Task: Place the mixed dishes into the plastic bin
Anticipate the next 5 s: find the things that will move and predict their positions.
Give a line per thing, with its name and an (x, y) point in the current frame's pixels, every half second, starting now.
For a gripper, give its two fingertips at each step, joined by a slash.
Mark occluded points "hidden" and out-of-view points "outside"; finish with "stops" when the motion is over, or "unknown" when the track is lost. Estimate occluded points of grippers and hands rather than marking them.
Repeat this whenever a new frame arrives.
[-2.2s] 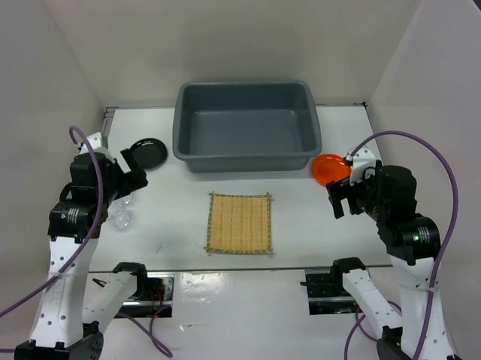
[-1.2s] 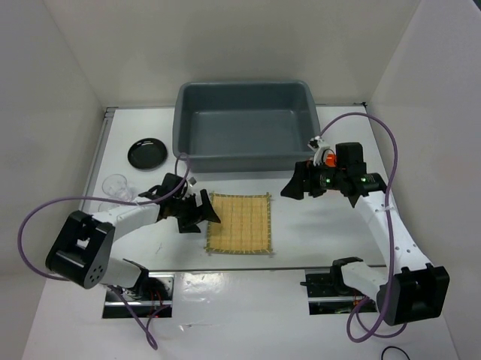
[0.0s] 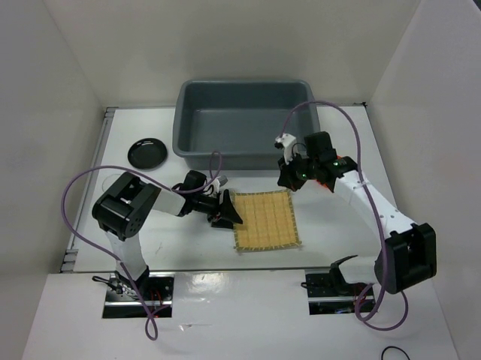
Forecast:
woven bamboo mat: (265, 220) (265, 220) (267, 221) (267, 221) (267, 221) (267, 221) (268, 221) (271, 220) (274, 220) stops
robot's left gripper: (234, 229)/(241, 223) (234, 229)/(242, 223) (235, 229)/(244, 224) (235, 229)/(245, 224) (235, 229)/(246, 224) (235, 229)/(246, 224) (237, 230)/(247, 225) (239, 231)/(245, 228) (248, 230)/(251, 229) (252, 227)/(254, 226) (254, 212)/(255, 211)
robot's right gripper: (279, 183)/(279, 183) (294, 205)/(294, 205) (294, 209)/(294, 209) (294, 212)/(294, 212) (296, 214)/(296, 214) (291, 205)/(291, 205) (291, 210)/(291, 210) (290, 207)/(290, 207) (293, 207)/(293, 207) (294, 210)/(294, 210) (296, 192)/(296, 192)

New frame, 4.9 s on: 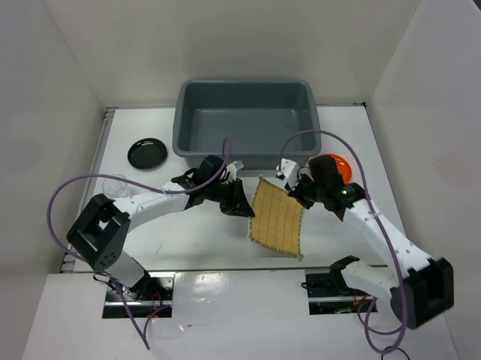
woven bamboo mat: (277, 218) (270, 219) (267, 222) (270, 231) (272, 236) (275, 236) (275, 235) (272, 232) (290, 124) (265, 119) (270, 136)
robot's left gripper: (253, 216)/(254, 215) (251, 208)/(252, 207) (248, 208)/(249, 208) (241, 224)/(242, 224) (242, 232)/(243, 232) (246, 235)/(248, 235) (258, 235)/(262, 233) (255, 228)/(256, 228) (269, 125)/(269, 125) (249, 122)/(250, 121) (256, 142)/(257, 141)
robot's right gripper: (293, 196)/(293, 196) (317, 182)/(317, 182) (316, 183)/(316, 183) (293, 210)/(293, 210) (294, 227)/(294, 227) (297, 225)/(297, 225) (297, 224)/(297, 224) (305, 203)/(305, 203) (337, 178)/(356, 172) (333, 180)/(349, 175) (330, 180)/(349, 174)

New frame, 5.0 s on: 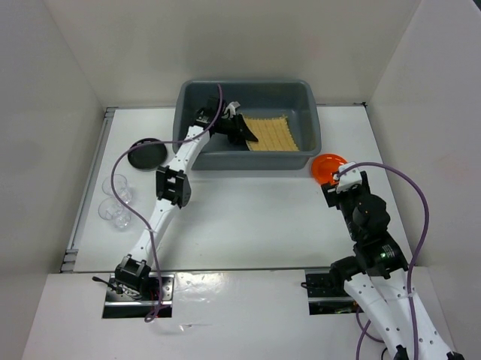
orange plate: (331, 170) (331, 170) (331, 170) (331, 170) (331, 170) (336, 167) (346, 153) (286, 87) (268, 134) (272, 135) (275, 136)
robot's left gripper: (255, 144)/(258, 140) (235, 146)/(251, 134) (207, 133)/(232, 129) (171, 193)/(198, 185) (167, 207)/(192, 197) (169, 210)/(194, 199) (170, 210)/(194, 200) (178, 194)/(204, 187) (170, 190)/(197, 181) (165, 171)/(192, 163) (131, 127)/(155, 116)
robot's right gripper: (329, 181)/(350, 174) (327, 182)/(356, 173) (340, 152)/(367, 147) (339, 171)/(363, 168) (343, 174)/(362, 176) (340, 171)/(340, 171) (381, 136)/(381, 136) (302, 73)/(302, 73) (281, 122)/(281, 122) (280, 123)/(290, 118) (289, 112)/(302, 103)

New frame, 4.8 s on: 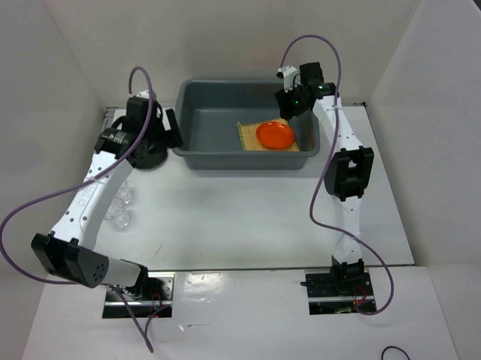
black plate: (147, 154) (147, 154) (149, 154) (153, 154) (162, 155) (164, 151) (131, 123) (151, 105) (194, 74) (262, 87) (269, 128)
robot's left gripper: (151, 146)/(178, 139) (124, 140)/(140, 125) (129, 150)/(143, 135) (135, 151)/(146, 141) (152, 157)/(155, 152) (156, 155)/(156, 155) (115, 124)/(115, 124) (142, 113)/(142, 113) (173, 85)/(173, 85) (248, 92)/(248, 92) (259, 129)/(259, 129)
robot's right gripper: (281, 116)/(291, 110) (309, 147)/(324, 137) (340, 171)/(359, 167) (344, 170)/(363, 168) (344, 172)/(363, 170) (346, 174)/(365, 172) (347, 187)/(368, 186) (353, 191)/(379, 189) (337, 192)/(365, 184) stops

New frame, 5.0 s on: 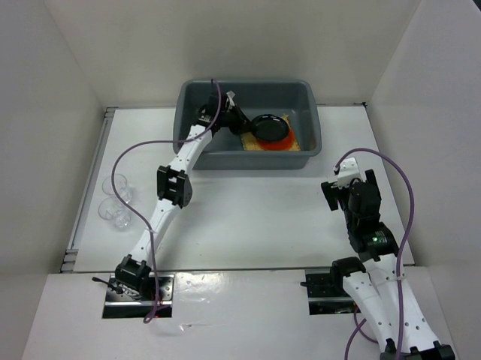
woven bamboo mat: (269, 139) (269, 139) (269, 139) (269, 139) (269, 139) (251, 143) (229, 151) (230, 149) (231, 148) (235, 148) (254, 143)
orange plate: (275, 137) (274, 137) (272, 137) (272, 137) (271, 137) (258, 141) (231, 150) (230, 148) (231, 148) (235, 147) (255, 142)
black plate: (269, 128) (275, 134) (268, 134) (267, 134) (267, 134) (259, 138) (231, 148) (230, 147) (231, 146) (235, 145) (254, 141)
gray plastic bin: (247, 124) (247, 124) (247, 124) (247, 124) (247, 124) (224, 128) (202, 136) (201, 134) (201, 133) (206, 133) (229, 131)
robot's left gripper: (257, 129)/(257, 129) (265, 136)/(266, 135) (256, 135)/(267, 122) (188, 68)/(208, 55) (185, 126)/(200, 123) (143, 150)/(155, 144) (123, 177)/(140, 163) (127, 139)/(149, 124) (91, 144)/(104, 133) (115, 147)/(119, 145) (148, 157)/(150, 156)

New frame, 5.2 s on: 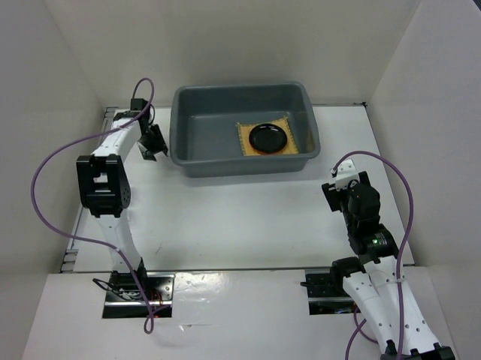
clear plastic cup: hidden (117, 189) (117, 189) (121, 183) (138, 110) (206, 103) (214, 147) (215, 151) stops
robot's left gripper: (154, 160)/(165, 155) (109, 154)/(133, 141) (113, 190)/(136, 179) (131, 191)/(133, 190) (127, 89)/(129, 87) (229, 122)/(231, 122) (218, 151)/(220, 151) (209, 152)/(232, 151) (111, 157)/(137, 141) (108, 207)/(130, 190) (123, 206)/(136, 197)

